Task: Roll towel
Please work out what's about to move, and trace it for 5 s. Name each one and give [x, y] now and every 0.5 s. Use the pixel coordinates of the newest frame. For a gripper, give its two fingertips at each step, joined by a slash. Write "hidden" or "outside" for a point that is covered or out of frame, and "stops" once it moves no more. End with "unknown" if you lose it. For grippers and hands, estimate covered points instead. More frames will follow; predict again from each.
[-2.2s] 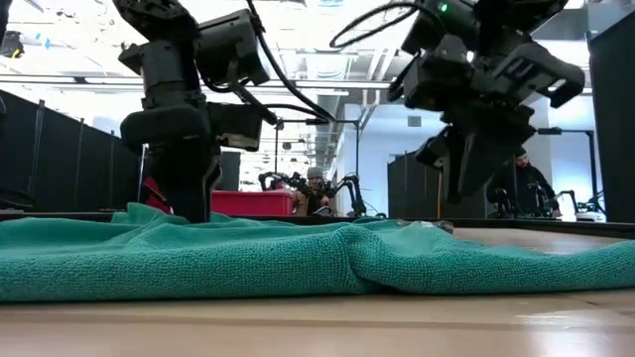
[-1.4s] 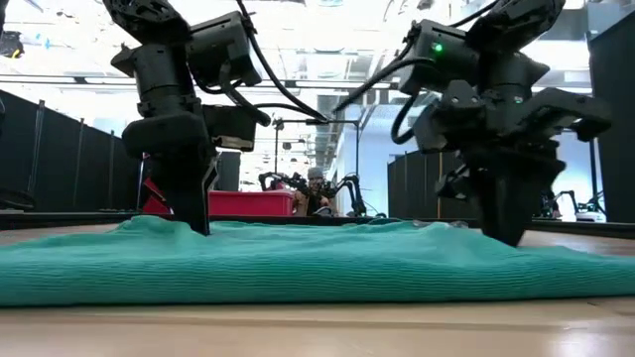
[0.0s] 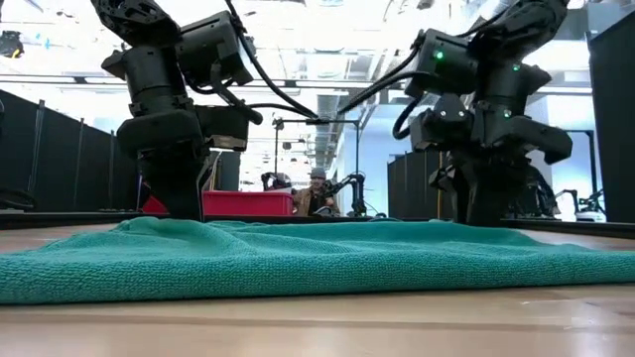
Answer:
teal towel: [310, 259] [302, 258] [300, 258] [298, 256] [291, 254] [289, 253] [289, 253] [289, 252] [288, 251] [285, 250] [282, 250]
left gripper: [192, 227]/[199, 225] [184, 229]/[192, 227] [179, 229]/[187, 227] [171, 229]/[179, 227] [166, 228]/[174, 226] [189, 203]/[197, 200] [166, 207]/[174, 205] [139, 219]/[148, 217] [136, 222]/[145, 220] [118, 205]/[130, 202] [48, 213]/[60, 210]
right gripper: [470, 229]/[484, 231] [465, 204]/[476, 203] [438, 214]/[445, 214] [429, 230]/[438, 231] [430, 206]/[438, 206] [445, 198]/[454, 196] [473, 213]/[486, 212] [508, 216]/[528, 218] [549, 192]/[579, 196] [496, 169]/[522, 172] [361, 161]/[369, 164]

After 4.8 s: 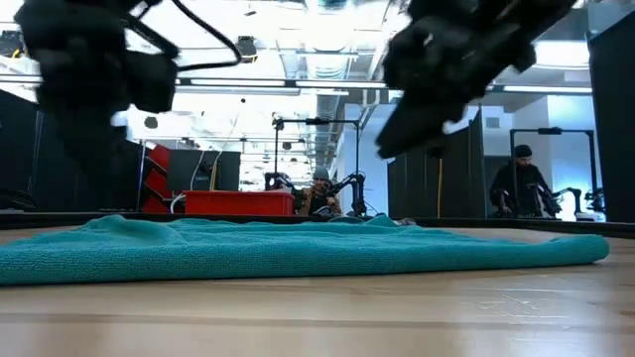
teal towel: [282, 250] [282, 250] [273, 250] [265, 250] [271, 250] [295, 257] [311, 264] stops
left gripper: [95, 178]/[109, 175] [12, 245]/[25, 241] [8, 247]/[17, 243] [0, 243]/[0, 239] [0, 214]/[0, 208] [10, 182]/[23, 176] [12, 163]/[37, 158] [0, 125]/[24, 123] outside [67, 50]/[79, 48] outside
right gripper: [380, 154]/[390, 156] [340, 189]/[347, 193] [341, 225]/[349, 226] [350, 225]/[358, 226] [382, 229]/[394, 230] [444, 244]/[465, 249] [475, 206]/[496, 211] [503, 135]/[518, 138] outside outside outside

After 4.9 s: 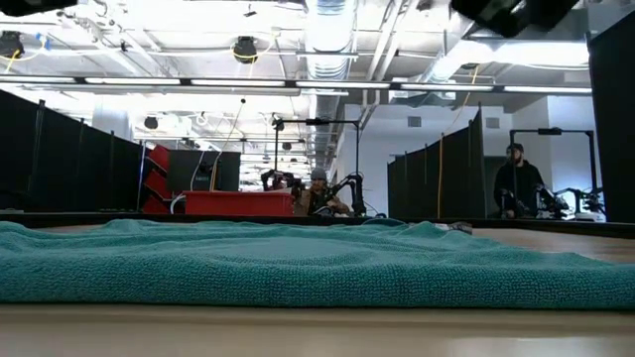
teal towel: [313, 265] [313, 265] [313, 265] [314, 266] [315, 267] [318, 279] [326, 220] [323, 211] [323, 237] [322, 248] [322, 253]
left gripper: outside outside outside outside outside outside outside outside outside [8, 209]/[16, 205] [27, 185]/[56, 180]
right gripper: outside [583, 243]/[633, 250] [561, 242]/[627, 249] [573, 261]/[619, 266] [585, 281]/[610, 284] outside outside outside outside [582, 228]/[604, 231] [520, 178]/[540, 178]

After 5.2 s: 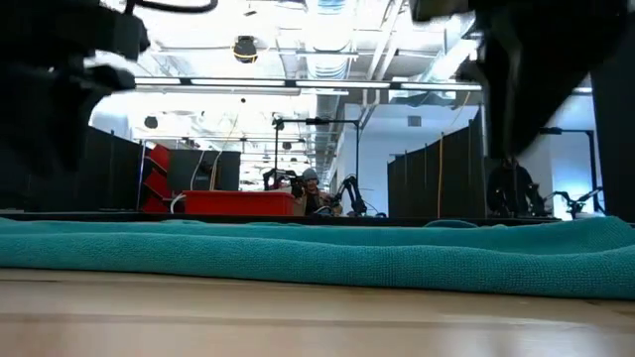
left gripper: [35, 176]/[71, 170] [0, 125]/[10, 119] [0, 226]/[12, 219] [0, 234]/[13, 227] [0, 238]/[14, 231] [0, 238]/[14, 231] [0, 237]/[16, 230] [0, 236]/[3, 231] [0, 223]/[4, 219] [0, 217]/[16, 215] [0, 214]/[29, 212]
right gripper: [495, 159]/[514, 157] [617, 159]/[633, 159] [615, 152]/[633, 152] [489, 160]/[502, 160] [403, 191]/[413, 192] [382, 232]/[393, 234] [380, 235]/[395, 237] [381, 236]/[397, 238] stops

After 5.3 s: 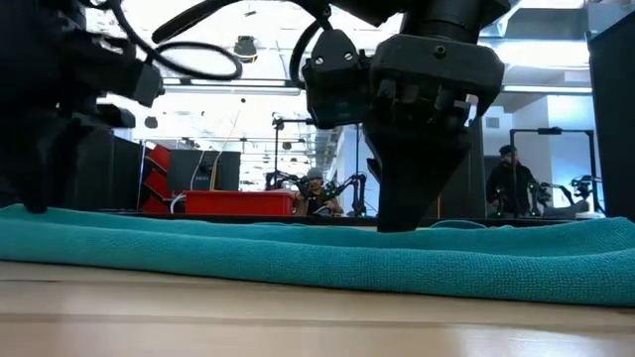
teal towel: [325, 255] [325, 255] [325, 255] [325, 255] [325, 256] [329, 258] [337, 254] [342, 238] [346, 221] [345, 226] [342, 235]
left gripper: [0, 212]/[37, 211] [0, 216]/[38, 213] [0, 220]/[39, 214] [0, 224]/[40, 215] [3, 244]/[45, 230] [7, 250]/[41, 237] [19, 241]/[33, 234] [55, 222]/[66, 217] [90, 204]/[100, 201] [99, 210]/[108, 207] [101, 223]/[111, 220]
right gripper: [385, 235]/[403, 237] [438, 227]/[477, 232] [491, 219]/[551, 228] [544, 211]/[625, 223] [567, 262]/[633, 299] [596, 264]/[633, 293] [633, 250]/[633, 265] [631, 211]/[633, 222] [628, 171]/[633, 178] [609, 197]/[619, 201] [585, 239]/[598, 241]

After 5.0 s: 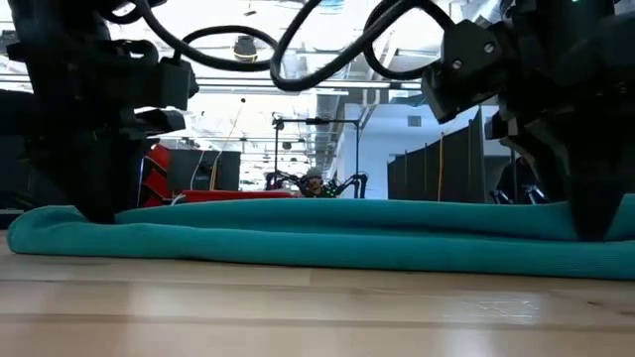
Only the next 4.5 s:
teal towel: [342, 235] [344, 235] [344, 235] [348, 237] [358, 242] stops
left gripper: [101, 223]/[111, 220] [109, 188]/[129, 188] [112, 181]/[138, 181] [111, 202]/[134, 201] [111, 204]/[136, 201] [122, 188]/[148, 183] [137, 192]/[161, 189] [150, 182]/[173, 181] [144, 182]/[168, 182] [132, 182]/[159, 182]
right gripper: [585, 239]/[598, 241] [566, 178]/[606, 186] [541, 165]/[584, 174] [527, 191]/[547, 190] [537, 164]/[557, 155] [556, 154]/[578, 143] [578, 202]/[598, 202] [447, 191]/[461, 191] [473, 231]/[493, 234] [473, 232]/[493, 235]

